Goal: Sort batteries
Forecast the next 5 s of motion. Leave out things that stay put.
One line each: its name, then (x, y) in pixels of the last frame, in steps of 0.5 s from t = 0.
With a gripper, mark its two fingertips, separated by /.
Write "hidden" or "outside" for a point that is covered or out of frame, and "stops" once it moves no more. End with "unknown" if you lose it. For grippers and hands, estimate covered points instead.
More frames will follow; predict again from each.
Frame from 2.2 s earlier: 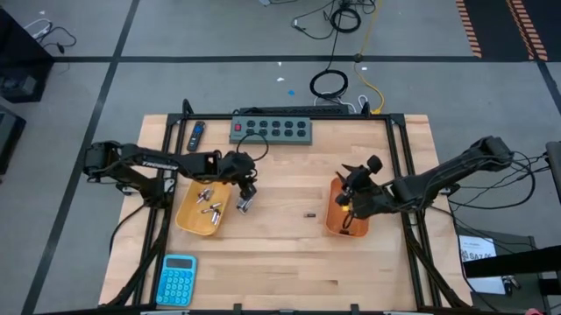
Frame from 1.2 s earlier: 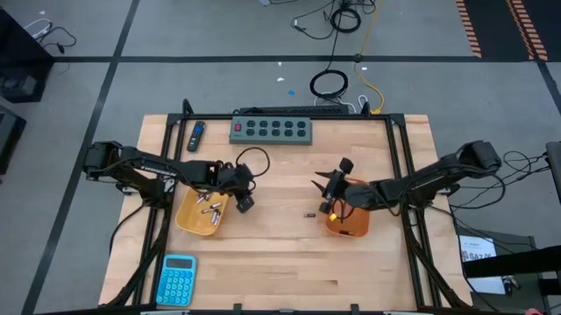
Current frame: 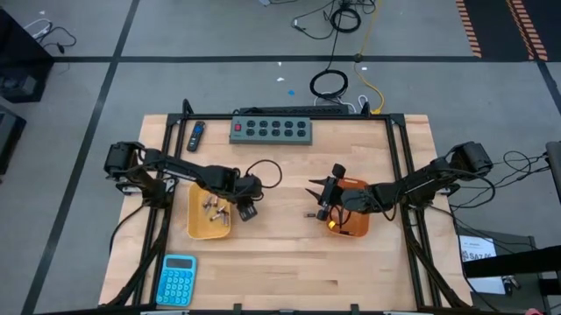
robot's left gripper: (246, 196)/(250, 203) (248, 193)/(251, 200) (249, 201)/(250, 209) (246, 210)/(249, 218) (245, 203)/(247, 212) (247, 205)/(250, 213) (246, 203)/(251, 210) (248, 204)/(252, 211) (249, 206)/(253, 213) stops
robot's right gripper: (306, 188)/(308, 181) (306, 188)/(309, 181) (302, 188)/(304, 181) (303, 188)/(305, 180) (302, 179)/(305, 172) stops

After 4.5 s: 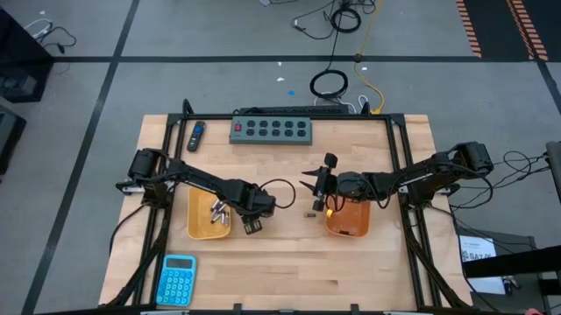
robot's left gripper: (249, 207)/(251, 214) (249, 210)/(250, 212) (249, 205)/(250, 207) (214, 214)/(215, 216) (210, 209)/(214, 217) (236, 196)/(239, 205) (245, 191)/(248, 200) (247, 192)/(249, 201) (251, 199)/(251, 201) (262, 198)/(262, 200) (235, 193)/(236, 195)

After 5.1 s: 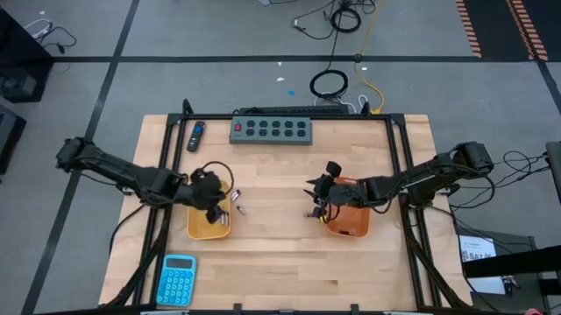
silver battery: hidden hidden hidden (203, 200) (203, 200) (218, 208) (216, 209) (214, 211) (213, 218) stops
silver battery: hidden hidden (204, 208) (204, 208) (204, 208) (219, 213) stops
robot's left gripper: (226, 194)/(227, 196) (218, 196)/(222, 203) (240, 187)/(241, 197) (247, 204)/(246, 214) (246, 206)/(243, 215) (245, 212)/(243, 214) (246, 212)/(245, 212) (241, 209)/(241, 209) (251, 202)/(249, 210) (247, 206)/(244, 212) (245, 209)/(245, 210)
robot's right gripper: (303, 189)/(306, 182) (303, 192)/(306, 185) (296, 198)/(298, 191) (296, 200)/(298, 193) stops

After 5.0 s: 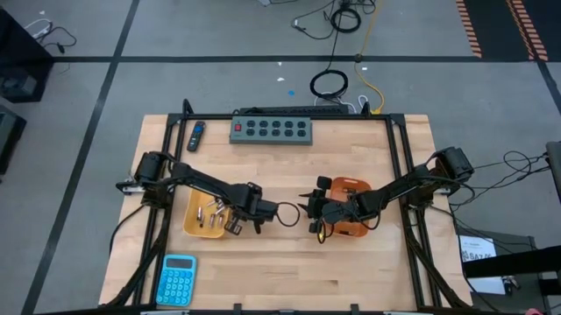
robot's left gripper: (245, 209)/(245, 210) (247, 205)/(247, 206) (225, 202)/(225, 203) (218, 196)/(218, 197) (219, 194)/(221, 198) (218, 192)/(219, 198) (237, 179)/(239, 185) (244, 186)/(246, 191) (232, 188)/(233, 193) (230, 185)/(232, 190) (237, 188)/(238, 193)

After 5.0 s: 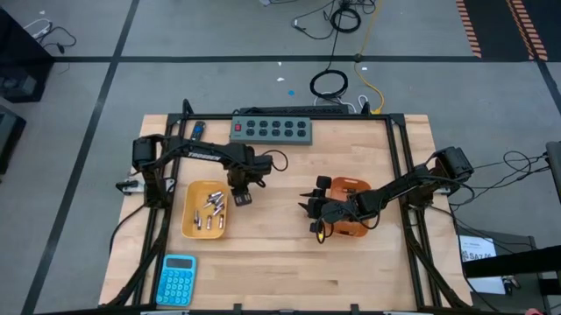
robot's left gripper: (237, 188)/(238, 193) (238, 189)/(239, 194) (240, 188)/(241, 193) (238, 186)/(237, 194) (235, 183)/(237, 194) (236, 187)/(238, 197) (237, 189)/(238, 194) (240, 191)/(239, 193) (239, 191)/(239, 192) (204, 200)/(206, 205) (226, 177)/(229, 189)

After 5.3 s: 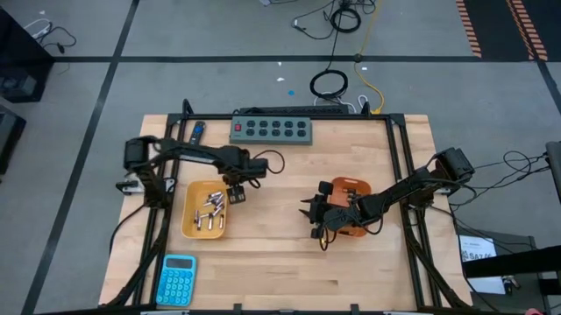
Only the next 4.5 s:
robot's left gripper: (231, 177)/(234, 189) (232, 173)/(230, 186) (236, 175)/(229, 185) (236, 180)/(234, 182) (238, 181)/(238, 181) (243, 167)/(239, 175) (244, 167)/(240, 175) (244, 174)/(243, 175) (221, 207)/(221, 208) (196, 198)/(196, 200)

